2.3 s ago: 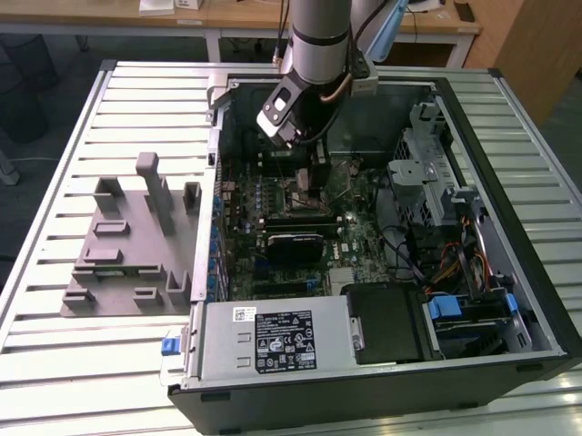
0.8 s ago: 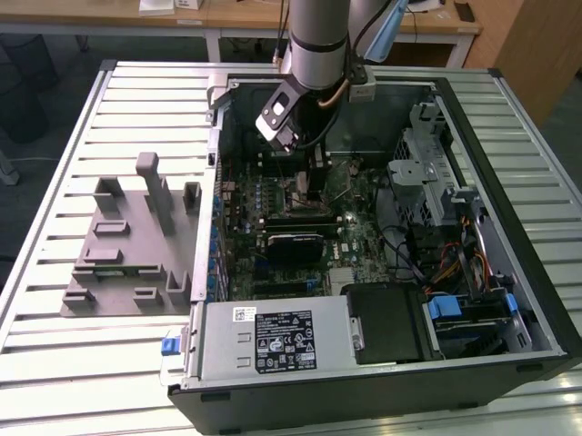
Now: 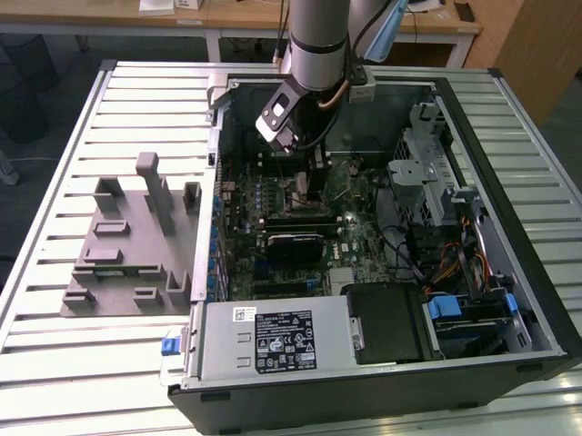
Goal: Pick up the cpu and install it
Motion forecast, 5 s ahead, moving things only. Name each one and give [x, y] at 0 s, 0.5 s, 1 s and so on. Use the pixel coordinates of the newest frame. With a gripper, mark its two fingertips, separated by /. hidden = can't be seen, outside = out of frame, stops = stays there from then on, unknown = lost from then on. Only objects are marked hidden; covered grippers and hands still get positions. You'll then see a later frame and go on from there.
square silver CPU: [310, 183] [310, 184] [309, 185] [309, 187] [308, 188] [307, 189] [306, 190] [304, 190] stops
gripper: [306, 223]/[303, 203] [306, 224]/[302, 205] [306, 225]/[302, 206] [306, 226]/[302, 207] [305, 227]/[302, 208] [305, 227]/[301, 208] [303, 228]/[299, 209] [300, 228]/[297, 209] stops

